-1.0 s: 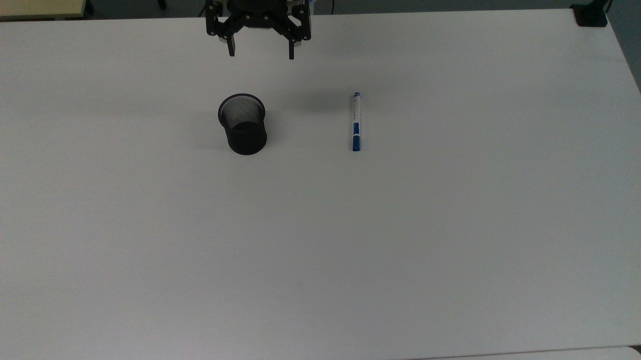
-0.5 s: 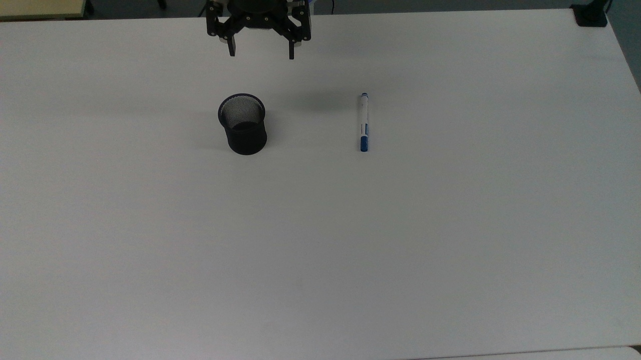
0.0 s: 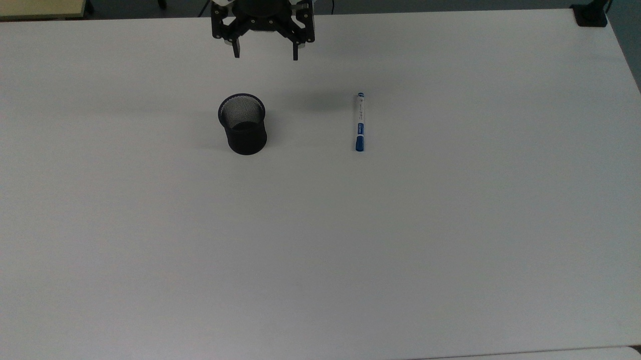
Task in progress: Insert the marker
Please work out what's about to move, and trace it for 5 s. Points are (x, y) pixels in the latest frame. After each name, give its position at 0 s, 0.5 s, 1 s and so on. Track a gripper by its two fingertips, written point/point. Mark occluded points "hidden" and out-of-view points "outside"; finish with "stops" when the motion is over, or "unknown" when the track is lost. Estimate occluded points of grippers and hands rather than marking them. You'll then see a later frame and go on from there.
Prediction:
blue and white marker: (361, 122) (360, 122) (361, 122) (362, 122) (356, 122) (348, 129) (296, 118) (232, 121) (227, 117) (234, 112) (239, 122)
black two-finger gripper: (237, 57)/(295, 60) (279, 79)/(331, 80) (316, 112)/(357, 115) (334, 131)/(366, 135) (348, 140)/(359, 142) (339, 146)/(350, 148) (282, 134)/(294, 137) (216, 137)/(228, 140) (210, 133)/(222, 136) (217, 128)/(229, 131) (208, 120)/(247, 130)

